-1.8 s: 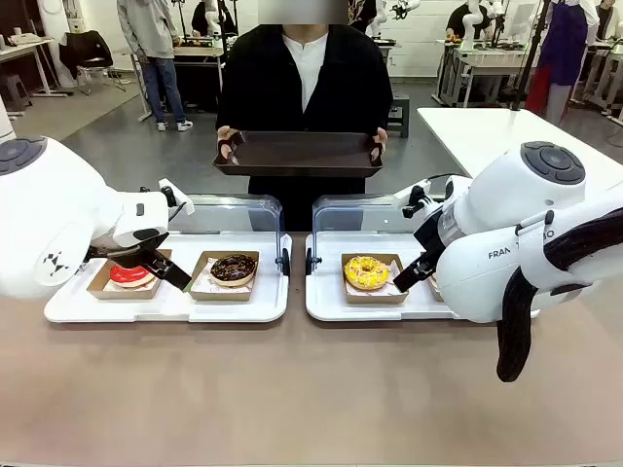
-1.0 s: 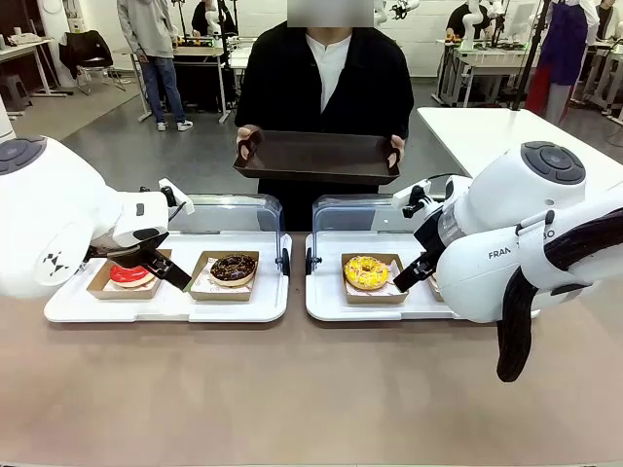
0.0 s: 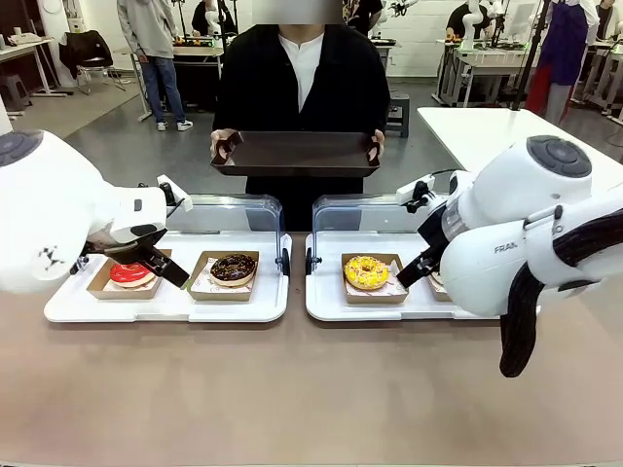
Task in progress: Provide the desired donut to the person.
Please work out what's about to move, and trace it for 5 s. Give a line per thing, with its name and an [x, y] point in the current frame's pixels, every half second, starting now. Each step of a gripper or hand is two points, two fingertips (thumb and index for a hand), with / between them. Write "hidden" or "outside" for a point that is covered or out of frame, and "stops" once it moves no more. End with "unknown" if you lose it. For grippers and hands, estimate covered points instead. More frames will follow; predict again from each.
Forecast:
dark serving tray: [295, 154] [295, 153] [295, 152] [296, 152] [297, 153] [300, 153] [304, 153] [304, 152] [305, 151] stops
hand on the left: [234, 132]/[223, 155] [232, 132]/[223, 154] [231, 131]/[222, 153] [231, 131]/[223, 153] [231, 131]/[224, 154] [234, 131]/[227, 154] [235, 130]/[230, 152] [222, 129]/[214, 144] [194, 130]/[177, 132] [167, 140]/[151, 154] [140, 149]/[125, 177]
robot's left gripper: [185, 286]/[154, 264] [136, 254]/[106, 229] [123, 248]/[92, 222] [112, 213]/[87, 195] [58, 159]/[69, 161] outside/[24, 96] outside/[24, 116] outside/[11, 115] outside/[0, 111] stops
robot's right gripper: [434, 262]/[401, 283] [476, 216]/[441, 245] [488, 209]/[454, 241] [507, 188]/[477, 214] [565, 142]/[580, 156] [595, 120]/[617, 121] [585, 136]/[611, 137] [593, 133]/[621, 134] [592, 138]/[621, 140] stops

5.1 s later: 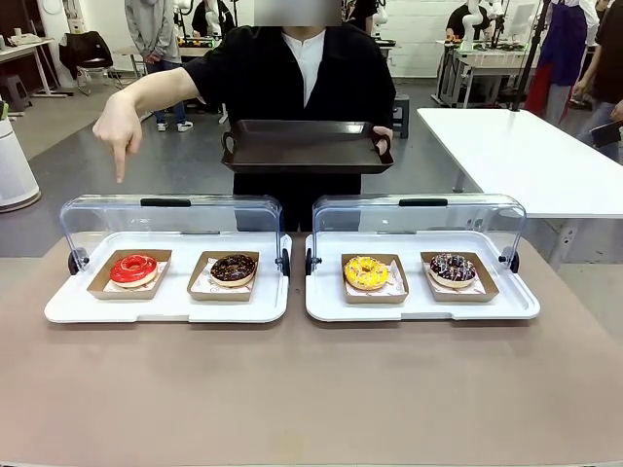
dark serving tray: [307, 147] [298, 141] [295, 138] [298, 141] [302, 143] [305, 145] stops
hand on the left: [134, 151]/[120, 181] [131, 151]/[120, 181] [130, 151]/[121, 181] [133, 150]/[123, 180] [136, 150]/[127, 180] [141, 151]/[133, 180] [146, 153]/[137, 182] stops
robot's left gripper: outside/[2, 112] outside/[2, 112] outside/[2, 112] outside/[16, 144] [8, 214]/[28, 193] [35, 251]/[49, 221] [62, 272]/[78, 239] [72, 282]/[89, 249] [71, 280]/[89, 247] [79, 298]/[98, 266] [82, 301]/[100, 270]

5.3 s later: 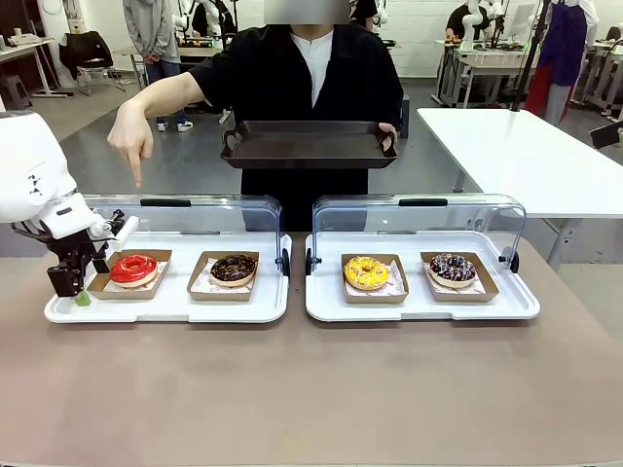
red donut in cardboard box: [130, 273] [130, 273] [130, 273] [129, 274] [128, 276] [128, 277] [119, 277] [90, 255] [81, 191] [89, 154] [98, 149]
dark serving tray: [309, 145] [311, 144] [310, 142] [310, 143] [309, 143] [308, 143] [307, 143] [307, 143] [308, 144] [305, 150] [300, 160]
hand on the left: [147, 158]/[138, 186] [143, 160]/[132, 190] [141, 161]/[131, 191] [141, 161]/[131, 191] [140, 160]/[130, 190] [139, 157]/[128, 188] [138, 154]/[127, 184] [137, 148]/[127, 177] [152, 136]/[138, 147] [174, 134]/[160, 139] [195, 140]/[185, 155]
hand on the right: [380, 125]/[386, 149] [381, 125]/[386, 149] [380, 124]/[386, 147] [380, 124]/[386, 148] [379, 125]/[385, 148] [378, 125]/[384, 148] [378, 125]/[384, 148] [378, 125]/[384, 148] [379, 126]/[386, 149] [382, 132]/[388, 157] [384, 141]/[390, 168]
robot's left gripper: [84, 303]/[104, 274] [88, 310]/[108, 281] [93, 310]/[106, 292] [95, 308]/[104, 295] [99, 303]/[100, 301] [99, 301]/[99, 301] [91, 295]/[91, 295] [39, 277]/[40, 277] [28, 212]/[28, 212] [55, 162]/[55, 161] [64, 158]/[64, 158]

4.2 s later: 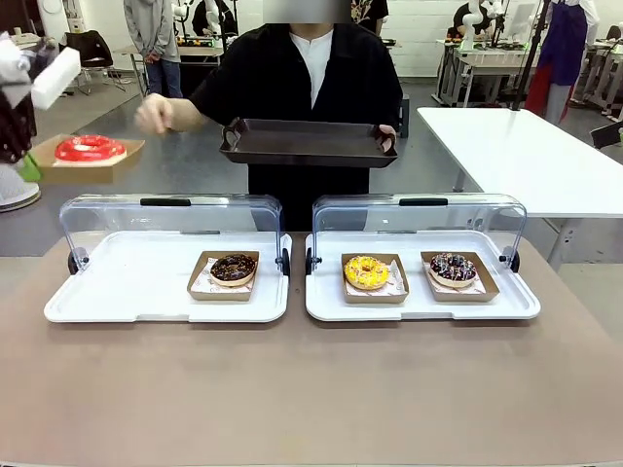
red donut in cardboard box: [84, 158] [93, 152] [102, 147] [114, 133] [180, 130] [217, 141] [224, 155] [230, 160] [230, 161] [227, 163] [224, 164]
dark serving tray: [309, 144] [303, 154] [298, 164] [292, 178] [288, 179] [287, 176] [286, 173] [288, 172] [287, 172] [284, 173] [282, 173]
hand on the left: [162, 129]/[145, 129] [183, 136]/[170, 146] [204, 143]/[195, 162] [208, 156]/[200, 178] [204, 158]/[196, 179] [202, 152]/[194, 176] [201, 147]/[193, 173] [203, 147]/[194, 172] [202, 147]/[193, 172] [199, 148]/[190, 172] [195, 148]/[185, 170]
hand on the right: [381, 126]/[386, 150] [383, 135]/[389, 161] [385, 144]/[391, 173] [386, 153]/[389, 186] [384, 152]/[387, 187] [381, 147]/[386, 183] [377, 143]/[385, 179] [378, 142]/[387, 178] [375, 143]/[385, 178] [371, 144]/[383, 179] [368, 143]/[380, 178]
robot's left gripper: [34, 181]/[34, 180] [64, 158]/[64, 158] [64, 158]/[64, 158] [67, 151]/[67, 151] [150, 125]/[150, 124] [191, 149]/[192, 149] [196, 163]/[196, 163] [200, 177]/[206, 168] [199, 175]/[208, 161] [195, 174]/[210, 151] [192, 170]/[209, 145]

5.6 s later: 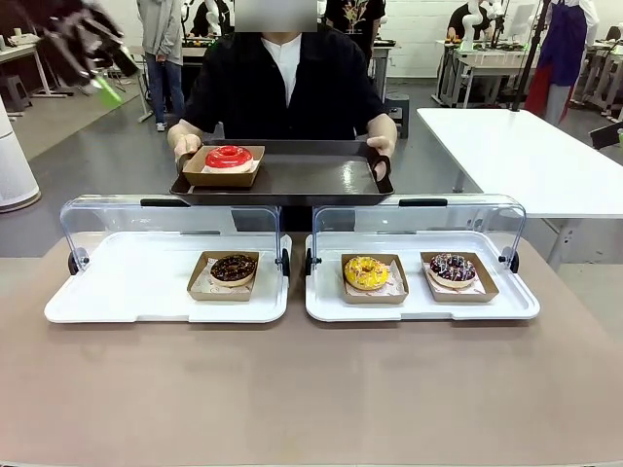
red donut in cardboard box: [225, 165] [229, 161] [232, 146] [245, 147] [248, 148] [243, 146] [243, 146] [243, 147] [244, 146] [241, 141] [227, 140]
dark serving tray: [282, 173] [287, 168] [286, 154] [293, 154] [293, 154] [288, 153] [288, 154] [287, 155] [289, 154] [285, 149] [272, 147]
hand on the left: [194, 150]/[182, 168] [197, 144]/[186, 163] [202, 130]/[192, 149] [219, 133]/[210, 151] [223, 135]/[214, 151] [218, 134]/[209, 148] [218, 134]/[209, 148] [218, 134]/[208, 149] [219, 134]/[210, 149] [215, 130]/[206, 144] [202, 130]/[192, 143]
hand on the right: [368, 142]/[380, 178] [370, 140]/[382, 173] [364, 134]/[377, 160] [362, 137]/[374, 159] [388, 114]/[402, 134] [428, 87]/[444, 107] [445, 123]/[458, 145] [462, 158]/[471, 183] [463, 167]/[472, 193] [460, 165]/[468, 192] [452, 160]/[462, 188]
robot's left gripper: [121, 107]/[140, 79] [34, 111]/[58, 85] [23, 122]/[48, 97] [21, 107]/[50, 89] outside/[26, 98] outside/[16, 126] stops
robot's right gripper: [594, 142]/[621, 143] [595, 142]/[621, 143] [594, 142]/[621, 143] [594, 142]/[621, 143] [594, 142]/[621, 143] [594, 142]/[621, 143] [594, 142]/[621, 143] [594, 142]/[621, 143] [594, 142]/[621, 143] [591, 142]/[617, 145] [556, 160]/[568, 178]

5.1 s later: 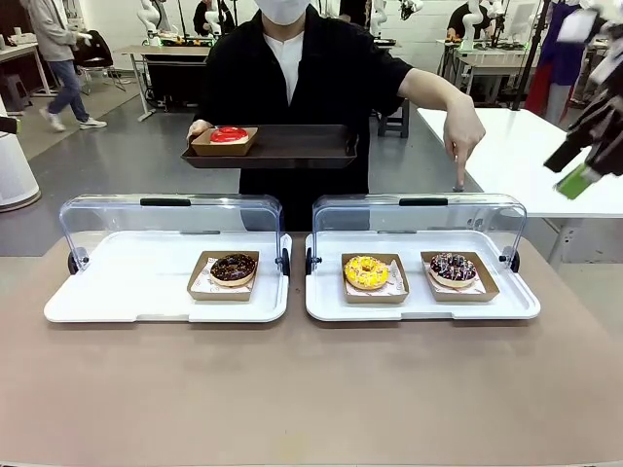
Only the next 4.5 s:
red donut in cardboard box: [225, 140] [226, 141] [234, 145] [237, 146] stops
dark serving tray: [270, 147] [272, 147] [278, 150] stops
hand on the left: [200, 130]/[190, 143] [201, 131]/[191, 144] [208, 133]/[199, 147] [212, 133]/[202, 148] stops
robot's right gripper: [551, 170]/[562, 193] [506, 221]/[520, 255] [488, 251]/[503, 289] [487, 252]/[501, 290] [486, 256]/[501, 294] [483, 256]/[491, 286] [475, 261]/[482, 287] [478, 268]/[488, 295] [480, 276]/[493, 306] [479, 275]/[493, 305]

